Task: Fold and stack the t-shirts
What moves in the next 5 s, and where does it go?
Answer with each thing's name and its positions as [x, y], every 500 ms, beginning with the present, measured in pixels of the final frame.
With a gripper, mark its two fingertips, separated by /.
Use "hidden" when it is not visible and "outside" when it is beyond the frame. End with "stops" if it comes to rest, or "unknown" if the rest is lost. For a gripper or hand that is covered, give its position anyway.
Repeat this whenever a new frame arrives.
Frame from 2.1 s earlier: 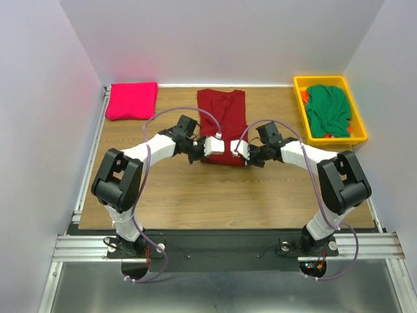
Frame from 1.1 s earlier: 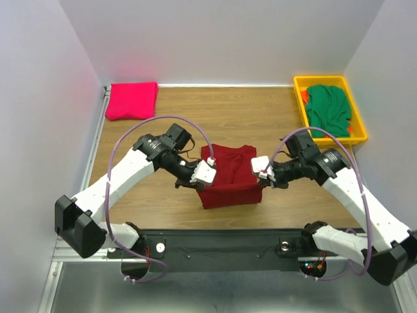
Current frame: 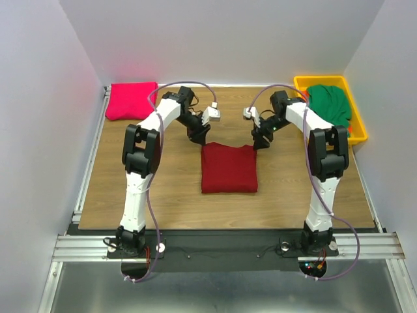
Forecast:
dark red t-shirt: [229, 169] [229, 169] [229, 175] [228, 184] [228, 192] [228, 192] [229, 191] [229, 187] [229, 183] stops
robot's left gripper: [205, 140]/[206, 145] [209, 131]/[210, 137] [228, 146]/[228, 152] [224, 167]/[224, 173] [225, 166]/[225, 173] [226, 173]/[226, 174] [229, 168]/[229, 168] [231, 158]/[231, 158] [228, 157]/[228, 157] [227, 157]/[227, 157] [215, 142]/[216, 147]
robot's right gripper: [253, 149]/[254, 141] [249, 141]/[251, 137] [239, 139]/[241, 137] [234, 164]/[236, 163] [231, 154]/[232, 152] [228, 157]/[228, 157] [225, 166]/[225, 166] [225, 170]/[225, 170] [225, 171]/[225, 170] [225, 145]/[228, 141] [250, 134]/[255, 130]

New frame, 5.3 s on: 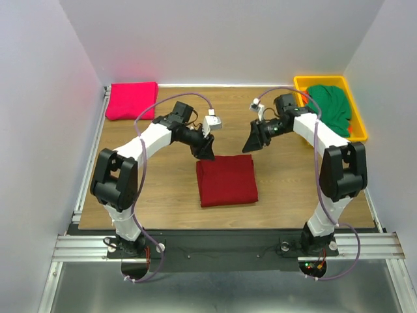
dark red t-shirt: [227, 181] [225, 167] [227, 158] [228, 154] [228, 154] [228, 153] [228, 152] [231, 151] [234, 147] stops
robot's left gripper: [213, 155]/[215, 159] [209, 158]/[211, 158] [214, 141]/[216, 142] [218, 174]/[219, 174] [217, 164]/[219, 166] [210, 172]/[212, 172] [216, 137]/[218, 137] [215, 137]/[217, 137] [185, 112]/[192, 113] [153, 120]/[166, 120] [149, 125]/[164, 125]
robot's right gripper: [242, 151]/[246, 148] [241, 155]/[244, 156] [237, 140]/[240, 140] [236, 169]/[239, 170] [238, 163]/[241, 163] [241, 181]/[244, 180] [239, 146]/[242, 144] [239, 139]/[242, 139] [239, 125]/[245, 122] [201, 154]/[210, 144] [207, 160]/[214, 153]

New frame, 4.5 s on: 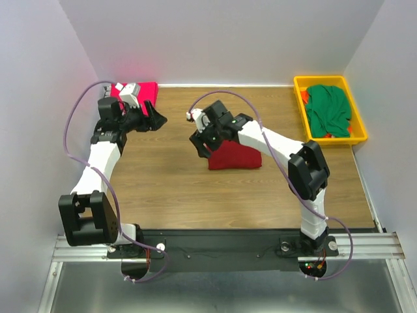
dark red t-shirt: [234, 147] [234, 147] [234, 147] [233, 147] [231, 149] [231, 149] [231, 149] [229, 146] [203, 126] [178, 106] [163, 96]
robot's left gripper: [153, 118]/[166, 118] [150, 125]/[164, 125] [151, 127]/[164, 125] [173, 156]/[183, 146] [196, 149]/[205, 138] [208, 145]/[216, 135] [213, 138]/[219, 130] [215, 136]/[215, 136] [195, 122]/[195, 122] [168, 83]/[168, 83] [162, 78]/[162, 78]
robot's right gripper: [201, 153]/[210, 142] [207, 160]/[214, 152] [212, 160]/[213, 159] [212, 158]/[212, 158] [209, 152]/[209, 152] [208, 151]/[208, 151] [208, 152]/[208, 152] [208, 149]/[210, 148] [226, 122]/[243, 121] [232, 126]/[249, 125] [232, 126]/[248, 125]

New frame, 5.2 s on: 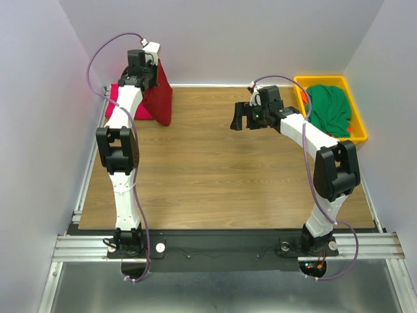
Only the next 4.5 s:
dark red t-shirt: [157, 95] [156, 89] [151, 88] [144, 95] [138, 99] [133, 102] stops
robot's left gripper: [155, 78]/[155, 78] [154, 72]/[154, 72] [150, 71]/[150, 71] [139, 78]/[139, 78] [128, 84]/[128, 84] [113, 88]/[123, 89] [99, 81]/[110, 82] [114, 104]/[117, 104] [109, 117]/[117, 117] [95, 77]/[119, 81]
robot's right gripper: [231, 127]/[248, 125] [231, 127]/[248, 125] [231, 127]/[248, 126] [231, 128]/[248, 126] [230, 131]/[246, 130] [230, 132]/[246, 130] [235, 132]/[252, 129] [245, 135]/[262, 132] [253, 131]/[271, 128] [279, 118]/[300, 117]

